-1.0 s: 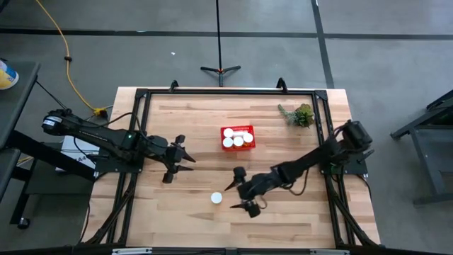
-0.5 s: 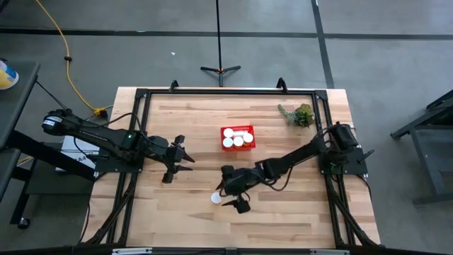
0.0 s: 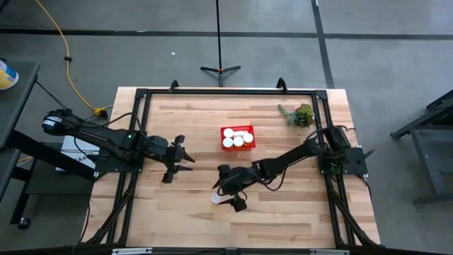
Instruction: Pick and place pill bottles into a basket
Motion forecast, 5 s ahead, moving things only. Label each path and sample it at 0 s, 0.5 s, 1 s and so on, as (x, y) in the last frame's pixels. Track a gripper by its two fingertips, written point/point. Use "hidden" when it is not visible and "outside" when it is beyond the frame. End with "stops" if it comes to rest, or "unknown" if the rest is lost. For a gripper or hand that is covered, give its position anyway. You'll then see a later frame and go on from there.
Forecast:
white-capped pill bottle: (217, 198) (217, 198) (217, 198) (217, 198) (216, 198) (216, 187) (226, 158) (237, 130) (242, 122) (243, 127) (244, 130)
robot's right gripper: (219, 204)/(213, 189) (218, 208)/(212, 194) (216, 207)/(210, 193) (216, 206)/(211, 195) (215, 205)/(212, 196) (214, 195)/(211, 186) (224, 152)/(223, 142) (235, 126)/(235, 118) (241, 129)/(240, 121) (243, 132)/(242, 124) (242, 135)/(241, 126)

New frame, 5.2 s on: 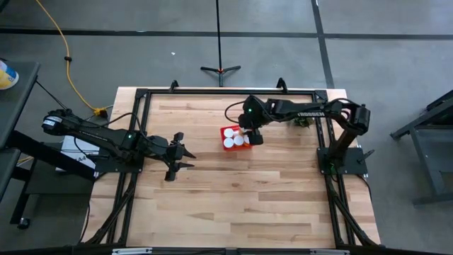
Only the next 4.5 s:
robot's left gripper: (196, 157)/(194, 166) (196, 157)/(194, 166) (196, 157)/(194, 166) (195, 149)/(195, 158) (185, 145)/(185, 154) (183, 148)/(183, 150) (178, 147)/(178, 148) (178, 150)/(178, 151) (178, 147)/(178, 148) (178, 146)/(178, 147)
robot's right gripper: (243, 134)/(242, 124) (242, 134)/(241, 123) (233, 129)/(232, 118) (232, 134)/(231, 123) (265, 140)/(265, 135) (285, 139)/(285, 139) (287, 138)/(287, 138) (285, 139)/(285, 139) stops

